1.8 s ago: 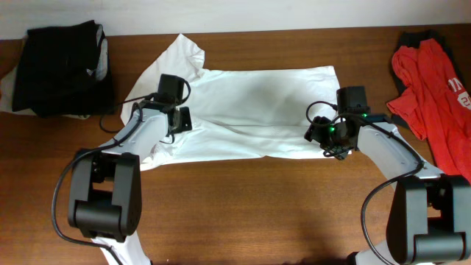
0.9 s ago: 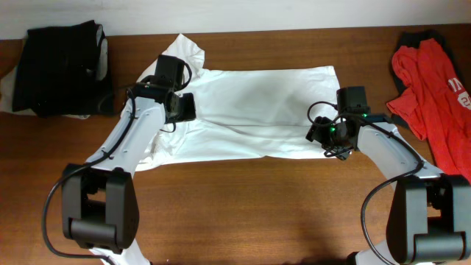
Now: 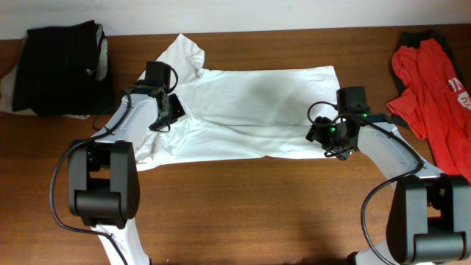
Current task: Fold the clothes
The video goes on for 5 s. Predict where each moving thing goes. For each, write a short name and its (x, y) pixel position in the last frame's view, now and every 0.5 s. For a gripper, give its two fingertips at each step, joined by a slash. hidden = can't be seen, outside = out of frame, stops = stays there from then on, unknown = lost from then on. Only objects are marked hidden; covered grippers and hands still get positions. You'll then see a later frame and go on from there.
white t-shirt with green print: (222, 112) (222, 112) (222, 112) (222, 112) (228, 116) (235, 119) stops
robot's left gripper: (170, 118)/(170, 118) (155, 75)/(155, 75) (167, 102)/(173, 102) (170, 135)/(170, 135) (138, 147)/(138, 147) (126, 140)/(128, 140) (140, 133)/(161, 127) (140, 133)/(161, 127) (140, 133)/(161, 127) (169, 113)/(172, 112) (253, 140)/(253, 140)
robot's right gripper: (308, 136)/(328, 148) (309, 136)/(329, 148) (310, 136)/(329, 148) (316, 144)/(322, 148) (323, 149)/(329, 153) (330, 126)/(350, 139) (306, 136)/(323, 149) (308, 137)/(318, 146) (314, 127)/(315, 128) (319, 113)/(341, 130) (339, 128)/(342, 130)

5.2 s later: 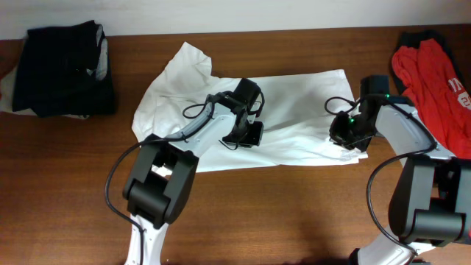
white t-shirt with green print: (237, 121) (228, 120) (218, 120) (209, 119) (209, 119) (209, 119) (209, 119) (209, 119) (211, 120) (217, 123) (218, 130)
robot's left gripper: (254, 142)/(254, 142) (232, 122)/(242, 123) (172, 125)/(186, 125) (154, 60)/(188, 56) (165, 58)/(194, 57) (174, 66)/(182, 66) (174, 67)/(181, 67) (174, 68)/(181, 68) (174, 68)/(180, 68) (175, 66)/(175, 66) (158, 92)/(159, 92)
robot's right gripper: (330, 140)/(334, 142) (329, 149)/(333, 152) (349, 148)/(349, 148) (331, 91)/(360, 108) (301, 105)/(332, 116) (303, 100)/(335, 110) (295, 69)/(324, 73) (290, 75)/(313, 77) (305, 80)/(306, 80) (315, 87)/(315, 87) (324, 93)/(324, 93)

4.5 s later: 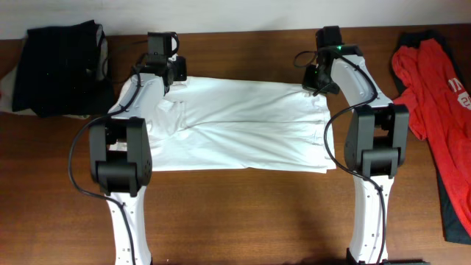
white t-shirt with green print: (217, 123) (218, 131) (219, 138) stops
robot's left gripper: (175, 65)/(175, 65) (157, 95)/(158, 95) (146, 136)/(153, 136) (163, 114)/(177, 112) (169, 119)/(185, 124) (166, 122)/(182, 129) (163, 126)/(164, 127) (128, 147)/(141, 145) (123, 115)/(146, 109) (142, 134)/(164, 131) (135, 134)/(135, 134)
robot's right gripper: (315, 88)/(315, 88) (324, 95)/(324, 95) (328, 115)/(329, 115) (315, 113)/(347, 122) (315, 112)/(346, 121) (315, 112)/(346, 121) (316, 112)/(344, 120) (313, 125)/(338, 132) (316, 109)/(341, 116) (301, 114)/(327, 119) (301, 114)/(326, 119)

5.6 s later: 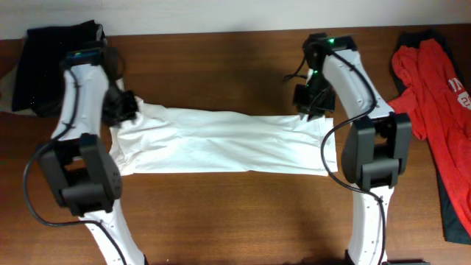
white t-shirt with green print: (220, 142) (221, 143) (227, 142) (233, 141) (238, 143) (235, 144) (218, 143) (219, 142) (219, 142) (223, 143) (223, 139)
robot's left gripper: (125, 128)/(135, 124) (149, 154)/(152, 153) (117, 162)/(120, 161) (101, 160)/(134, 144) (104, 158)/(136, 142) (110, 154)/(142, 139) (114, 153)/(146, 138) (114, 153)/(146, 138) (145, 136)/(170, 126) (177, 139)/(177, 139) (189, 115)/(189, 115)
robot's right gripper: (300, 119)/(306, 120) (300, 145)/(301, 145) (317, 130)/(326, 132) (339, 130)/(370, 143) (324, 143)/(325, 144) (346, 140)/(346, 141) (257, 141)/(257, 141) (230, 134)/(248, 136) (274, 128)/(298, 130) (273, 128)/(298, 130) (258, 151)/(278, 153)

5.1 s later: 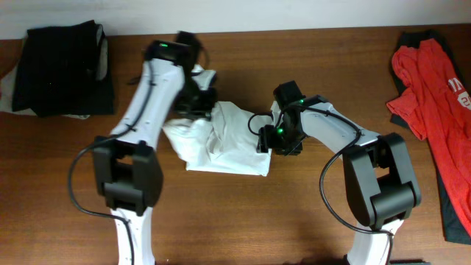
white t-shirt with green print: (223, 138) (232, 137) (237, 137) (237, 137) (237, 137) (242, 135) (250, 132) stops
robot's left gripper: (213, 118)/(213, 118) (231, 117)/(263, 122) (163, 119)/(195, 110) (136, 121)/(169, 113) (139, 131)/(172, 123) (140, 131)/(173, 122) stops
robot's right gripper: (258, 151)/(277, 153) (284, 146)/(303, 152) (293, 97)/(321, 109) (251, 98)/(283, 104) (248, 103)/(272, 108) (265, 113)/(266, 113) (288, 126)/(320, 129) (247, 131)/(281, 130) (219, 146)/(253, 138) (237, 146)/(254, 142) (273, 150)/(273, 149)

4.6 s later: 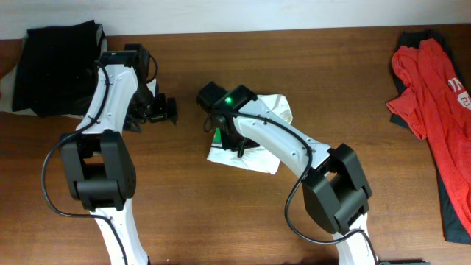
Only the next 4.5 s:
white t-shirt with green print: (250, 132) (250, 132) (254, 132) (254, 132) (236, 125) (190, 105) (145, 85) (88, 43) (63, 60) (59, 68)
robot's left gripper: (143, 131)/(176, 123) (143, 131)/(176, 123) (146, 127)/(178, 119) (199, 125)/(224, 122) (238, 132)/(255, 128) (246, 130)/(246, 130) (137, 85)/(138, 85) (73, 42)/(73, 42) (34, 55)/(35, 55) (16, 83)/(43, 64)
robot's right gripper: (245, 143)/(251, 142) (283, 155)/(283, 155) (286, 157)/(320, 157) (333, 125)/(371, 136) (327, 132)/(364, 142) (327, 135)/(364, 145) (325, 150)/(361, 160) (321, 151)/(356, 161) (322, 158)/(358, 168) (321, 158)/(357, 168)

